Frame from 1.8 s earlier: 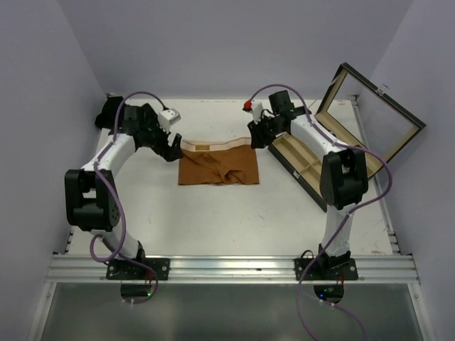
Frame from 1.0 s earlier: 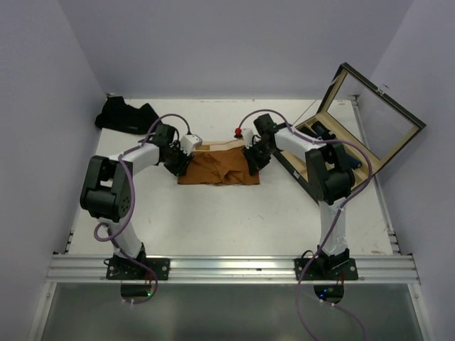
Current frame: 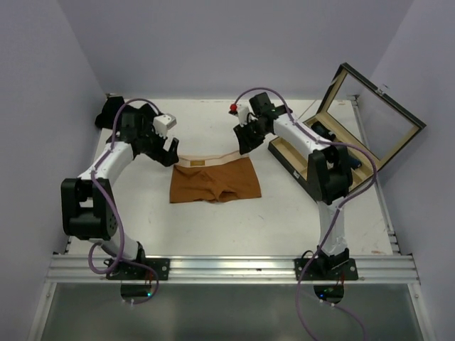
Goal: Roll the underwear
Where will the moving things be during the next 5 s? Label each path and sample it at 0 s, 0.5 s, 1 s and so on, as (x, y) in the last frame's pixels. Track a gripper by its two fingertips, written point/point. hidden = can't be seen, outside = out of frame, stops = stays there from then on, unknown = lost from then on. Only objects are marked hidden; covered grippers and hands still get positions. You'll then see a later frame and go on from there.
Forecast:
brown underwear with beige waistband: (215, 179) (215, 179) (215, 178) (219, 178) (227, 180) (233, 185) (237, 192) (239, 195) (242, 198) stops
robot's left gripper: (162, 149)/(178, 160) (159, 145)/(177, 154) (166, 153)/(181, 162) (171, 147)/(184, 154) (181, 147)/(190, 151) (203, 159)/(203, 159) (229, 193)/(230, 201) (217, 155)/(224, 176) (229, 176)/(232, 193) (238, 180)/(240, 196) (237, 188)/(237, 189)
robot's right gripper: (240, 153)/(244, 150) (236, 156)/(242, 152) (238, 155)/(238, 155) (244, 142)/(244, 142) (264, 169)/(264, 169) (266, 174)/(266, 173) (269, 184)/(269, 184) stops

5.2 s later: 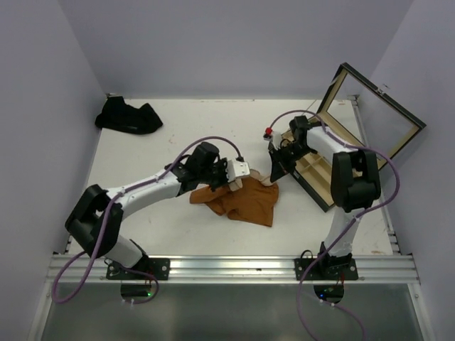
brown underwear with beige waistband: (242, 198) (231, 154) (228, 185) (224, 189) (222, 182) (218, 182) (210, 181) (203, 181) stops
robot's left gripper: (230, 180)/(230, 180) (192, 142)/(192, 142) (185, 177)/(185, 177) (176, 151)/(191, 163) (181, 141)/(193, 155) (181, 174)/(193, 188) (170, 161)/(183, 175) (166, 146)/(180, 159) (168, 173)/(180, 182) (170, 158)/(183, 168) (167, 157)/(182, 167)
robot's right gripper: (271, 180)/(271, 180) (279, 148)/(279, 147) (276, 170)/(276, 169) (251, 141)/(256, 135) (255, 176)/(257, 173) (259, 188)/(260, 187) (236, 212)/(237, 210) (241, 175)/(242, 174) (246, 190)/(246, 190) (238, 184)/(238, 183) (238, 180)/(238, 180)

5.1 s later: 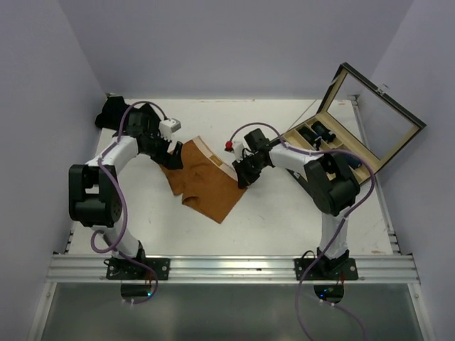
brown underwear with beige waistband: (203, 180) (205, 192) (205, 192) (205, 192) (205, 190) (204, 187) (205, 172) (209, 185) (207, 203) (207, 206) (209, 195)
robot's left gripper: (168, 157)/(183, 167) (171, 147)/(184, 155) (175, 149)/(183, 153) (175, 151)/(180, 153) (179, 151)/(180, 152) (180, 148)/(180, 148) (177, 133)/(177, 133) (180, 171)/(180, 171) (184, 197)/(184, 197) (182, 204)/(183, 211) (188, 189)/(190, 197)
robot's right gripper: (239, 188)/(239, 188) (219, 179)/(220, 176) (227, 147)/(232, 144) (225, 150)/(229, 146) (223, 150)/(226, 148) (223, 146)/(223, 146) (226, 133)/(226, 133) (227, 155)/(227, 155) (233, 190)/(233, 190) (237, 199)/(237, 195) (229, 202)/(230, 201)

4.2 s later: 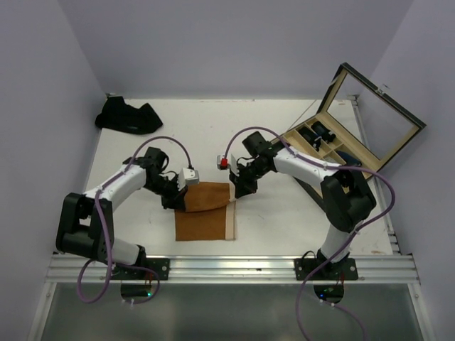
brown underwear with beige waistband: (205, 212) (208, 201) (210, 190) (212, 181) (211, 181) (211, 181) (211, 181) (210, 182) (210, 184) stops
robot's left gripper: (186, 209)/(186, 209) (183, 190)/(186, 201) (188, 188)/(192, 194) (184, 169)/(191, 176) (211, 162)/(217, 172) (222, 158)/(227, 167) (225, 163)/(227, 166) (224, 162)/(224, 162) (224, 168)/(224, 168) (228, 186)/(228, 186) (228, 186)/(228, 186)
robot's right gripper: (236, 196)/(236, 196) (233, 193)/(234, 191) (229, 204)/(229, 204) (232, 162)/(234, 161) (237, 177)/(238, 177) (236, 180)/(236, 180) (235, 179)/(235, 179) (235, 179)/(235, 179) (234, 179)/(235, 179) (235, 179)/(235, 179) (243, 174)/(243, 174)

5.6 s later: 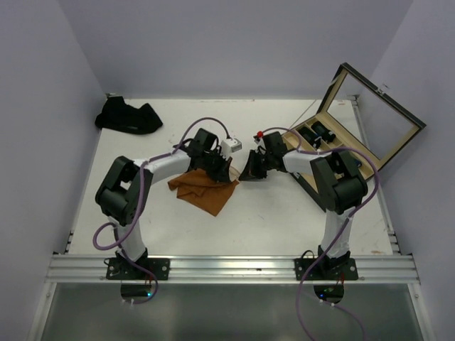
robot's left gripper: (229, 181)/(229, 181) (235, 176)/(235, 176) (238, 184)/(238, 184) (236, 181)/(236, 181) (236, 181)/(238, 182) (235, 180)/(238, 182) (210, 169)/(211, 175) (202, 188)/(197, 196) (204, 189)/(199, 194) (201, 190)/(201, 190) (204, 198)/(204, 198)
robot's right gripper: (240, 179)/(240, 179) (239, 179)/(240, 179) (242, 179)/(242, 179) (249, 180)/(251, 181) (241, 169)/(242, 170) (237, 174)/(237, 174) stops

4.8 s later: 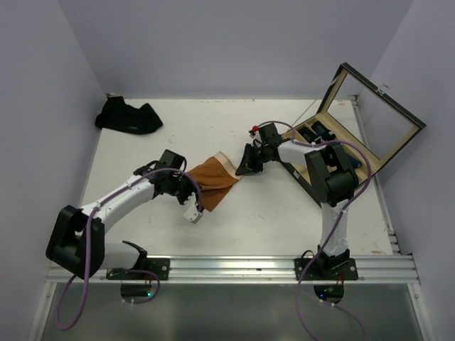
brown underwear with beige waistband: (211, 181) (211, 182) (212, 183) (212, 183) (213, 183) (213, 182) (213, 185) (213, 185) (212, 186) (205, 191) (204, 195)
robot's left gripper: (202, 189)/(202, 189) (212, 208)/(212, 208) (223, 206)/(221, 212) (198, 171)/(200, 176) (195, 186)/(196, 186) (192, 182)/(193, 184) (173, 122)/(187, 142) (189, 170)/(198, 173) (189, 179)/(195, 178) (181, 169)/(186, 170) (199, 166)/(202, 166)
robot's right gripper: (237, 174)/(238, 174) (237, 174)/(238, 174) (237, 174)/(238, 174) (236, 162)/(237, 162) (214, 158)/(215, 158) (217, 164)/(218, 165) (225, 142)/(232, 135) (211, 158)/(220, 152) (218, 165)/(227, 165) (215, 179)/(224, 183) (219, 169)/(221, 171)

